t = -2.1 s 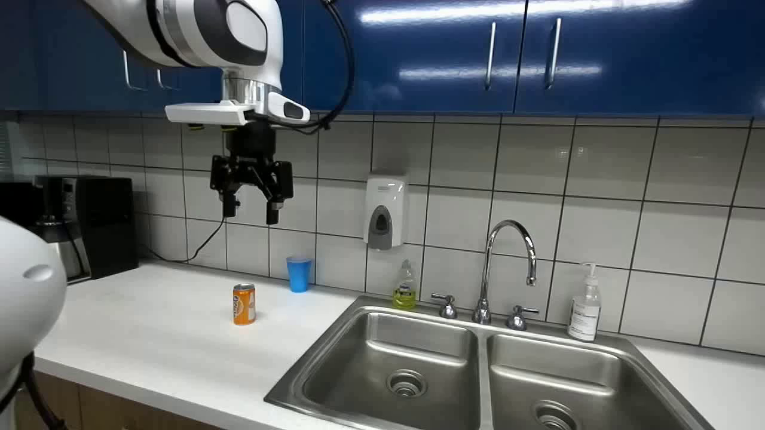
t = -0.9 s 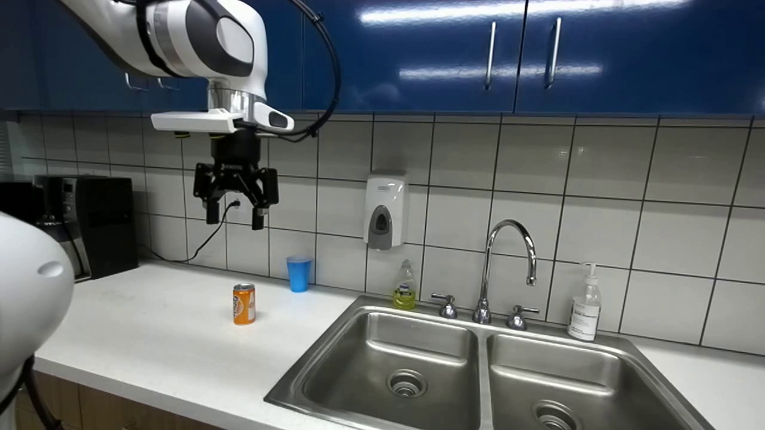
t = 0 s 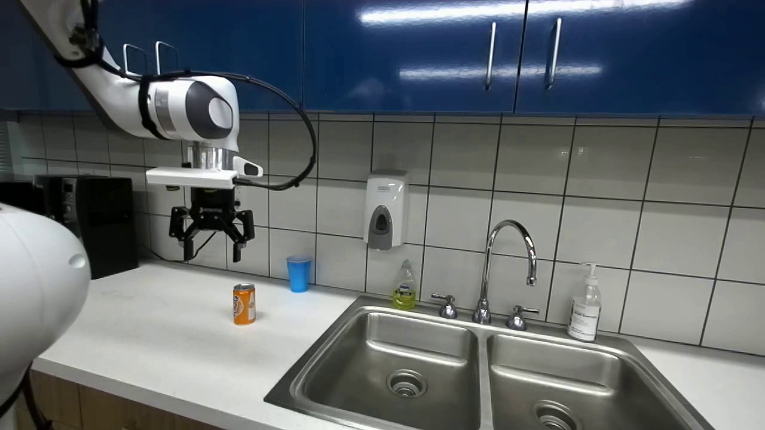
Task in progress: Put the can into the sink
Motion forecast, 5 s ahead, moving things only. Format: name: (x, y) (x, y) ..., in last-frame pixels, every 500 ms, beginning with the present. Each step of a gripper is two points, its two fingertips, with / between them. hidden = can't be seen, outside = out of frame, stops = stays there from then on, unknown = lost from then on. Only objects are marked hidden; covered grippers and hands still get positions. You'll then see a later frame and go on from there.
gripper: (236, 260)/(191, 259) (241, 291)/(197, 290) (243, 303)/(202, 302) (249, 303)/(210, 303) (251, 300)/(214, 300) (251, 299)/(216, 300) (259, 296)/(225, 298) (263, 295)/(229, 297) (264, 294)/(231, 296) (264, 294)/(231, 296) (258, 298)/(236, 300)

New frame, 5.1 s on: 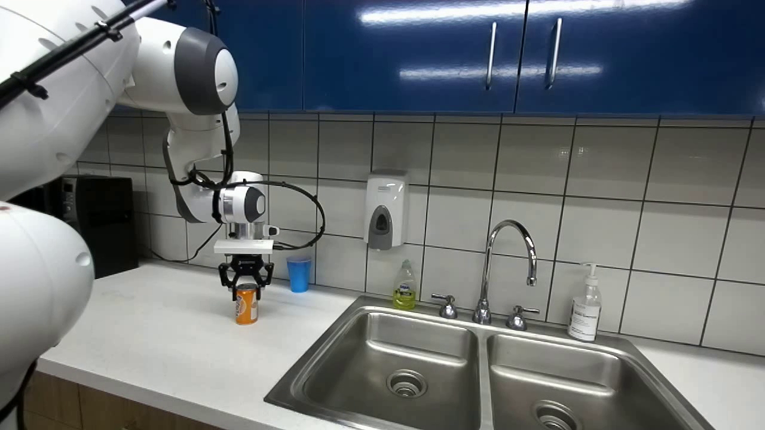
orange soda can: (246, 305) (248, 298) (251, 292) (270, 289) (294, 294) (311, 307) (329, 319) (347, 332) (364, 347) (375, 372) (381, 390)
gripper: (258, 298)/(236, 300) (258, 297)/(236, 298) (261, 286)/(240, 288) (281, 283)/(260, 284) (305, 288)/(284, 289) (322, 301)/(300, 300) (340, 313)/(319, 311) (357, 324)/(335, 319) (378, 343)/(357, 336) (390, 370)/(369, 361) (393, 387)/(372, 378)

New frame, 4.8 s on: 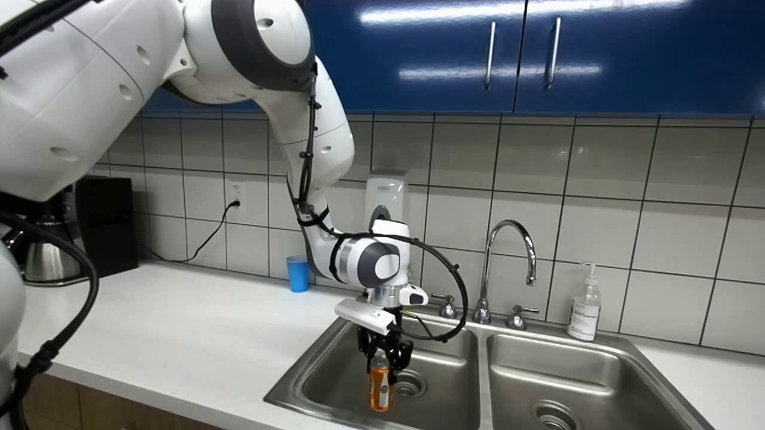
gripper: (392, 383)/(371, 373) (391, 393)/(370, 383) (388, 403)/(368, 393) (389, 404)/(367, 393) (398, 388)/(367, 375) (404, 361)/(373, 348) (384, 342)/(350, 333) (353, 330)/(315, 321) (317, 319)/(276, 308) (306, 313)/(264, 301) (306, 314)/(264, 301)

